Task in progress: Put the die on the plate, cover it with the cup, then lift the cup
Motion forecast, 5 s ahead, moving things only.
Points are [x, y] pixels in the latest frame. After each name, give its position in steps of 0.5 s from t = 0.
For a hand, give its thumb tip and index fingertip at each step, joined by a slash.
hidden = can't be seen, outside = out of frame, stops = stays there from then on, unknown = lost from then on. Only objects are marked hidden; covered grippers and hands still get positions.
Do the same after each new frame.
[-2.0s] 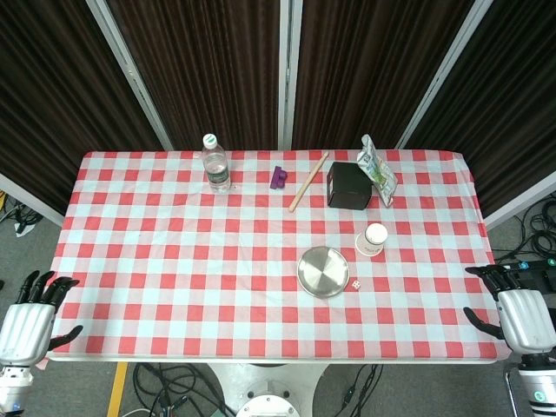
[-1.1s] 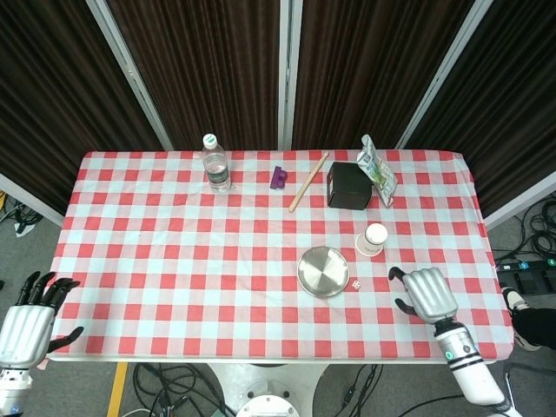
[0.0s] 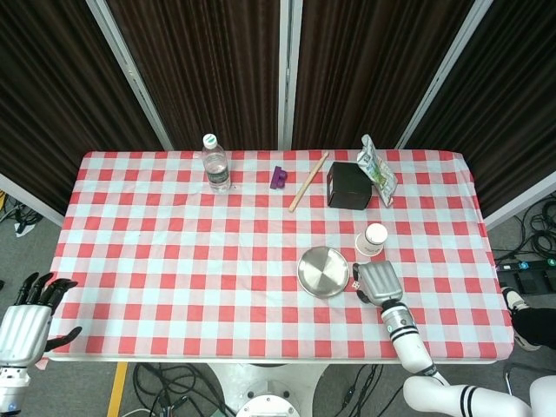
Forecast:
small white die: [356, 284] [356, 283] [349, 280] [323, 272] [323, 259] [323, 259] [323, 259] [323, 259] [323, 259] hidden hidden
white paper cup: [371, 240] [371, 240] [371, 240] [371, 240] [371, 240] [371, 240] [369, 240] [361, 240] [341, 252] [324, 259] [322, 262]
right robot hand: [358, 291]/[355, 279] [355, 289]/[353, 279] [350, 285]/[347, 275] [325, 278]/[319, 265] [346, 274]/[335, 236] [373, 254]/[376, 218] [378, 251]/[382, 221] [367, 249]/[367, 223] [348, 261]/[341, 235] [331, 267]/[322, 243] [326, 269]/[317, 247]

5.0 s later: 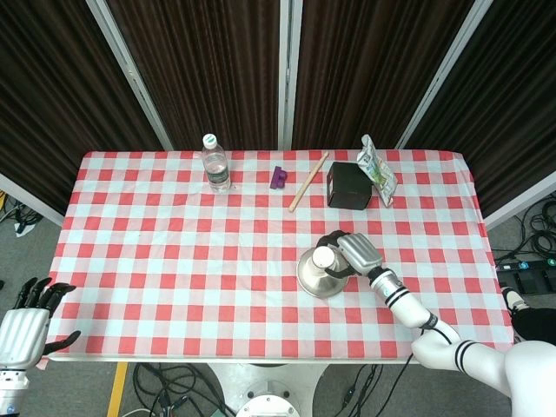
round metal plate: [322, 273] [321, 279] [318, 287] [320, 278] [320, 280] stops
white paper cup: [321, 262] [322, 274] [320, 281] [323, 268] [319, 273] [320, 274] [321, 274] [322, 273] [321, 276] stops
right robot hand: [326, 269]/[317, 247] [328, 282]/[318, 258] [326, 289]/[315, 265] [328, 277]/[318, 253] [324, 282]/[313, 259] [326, 283]/[315, 259] [326, 283]/[316, 259] [328, 282]/[318, 259] [327, 284]/[316, 261] [325, 285]/[314, 262] [325, 288]/[314, 265]

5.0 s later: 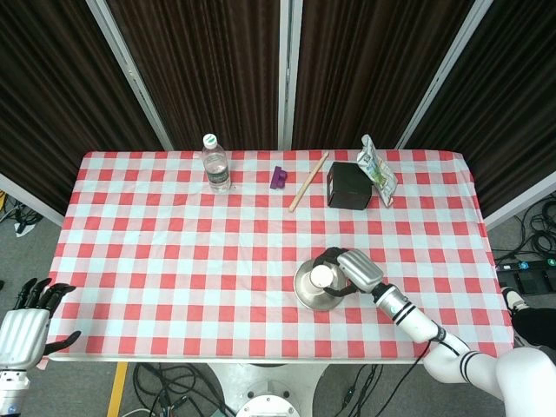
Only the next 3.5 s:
white paper cup: [321, 279] [319, 277] [321, 278] [320, 279] [320, 279] [318, 275] [346, 256] [373, 250]
right robot hand: [325, 288]/[314, 265] [324, 286]/[314, 262] [328, 288]/[317, 259] [337, 293]/[324, 243] [348, 295]/[336, 252] [329, 284]/[319, 256] [352, 264]/[345, 239] [376, 258]/[370, 235]

